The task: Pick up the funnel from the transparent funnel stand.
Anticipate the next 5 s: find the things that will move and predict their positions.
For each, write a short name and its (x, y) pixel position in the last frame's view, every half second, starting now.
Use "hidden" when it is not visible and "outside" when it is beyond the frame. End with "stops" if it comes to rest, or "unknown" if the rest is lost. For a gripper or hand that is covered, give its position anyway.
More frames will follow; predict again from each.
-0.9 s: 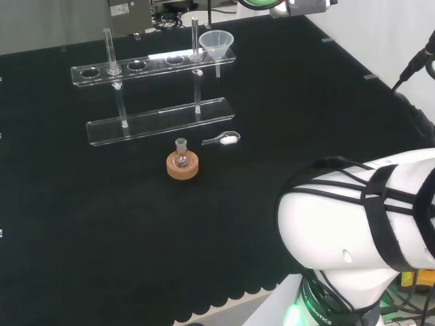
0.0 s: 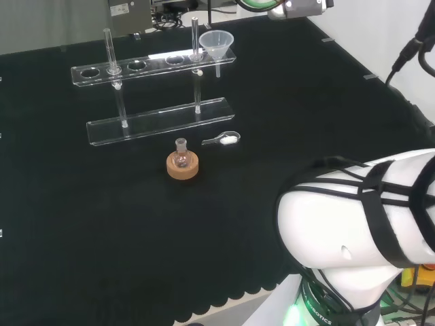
robot's hand: outside outside outside outside outside (210, 11) (204, 25) (204, 28) (203, 34) (199, 36) (202, 40)

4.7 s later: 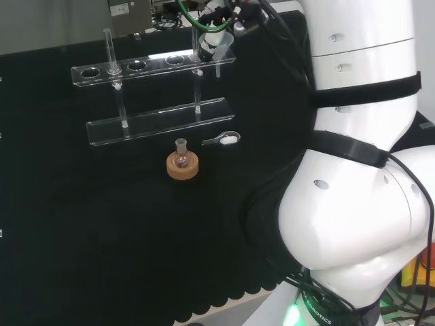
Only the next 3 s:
translucent plastic funnel: (217, 47) (217, 47) (217, 47) (217, 46) (217, 39) (219, 21) (222, 12)
robot's hand: (199, 37) (206, 41) (213, 40) (214, 42) (216, 37) (217, 15) (222, 3)

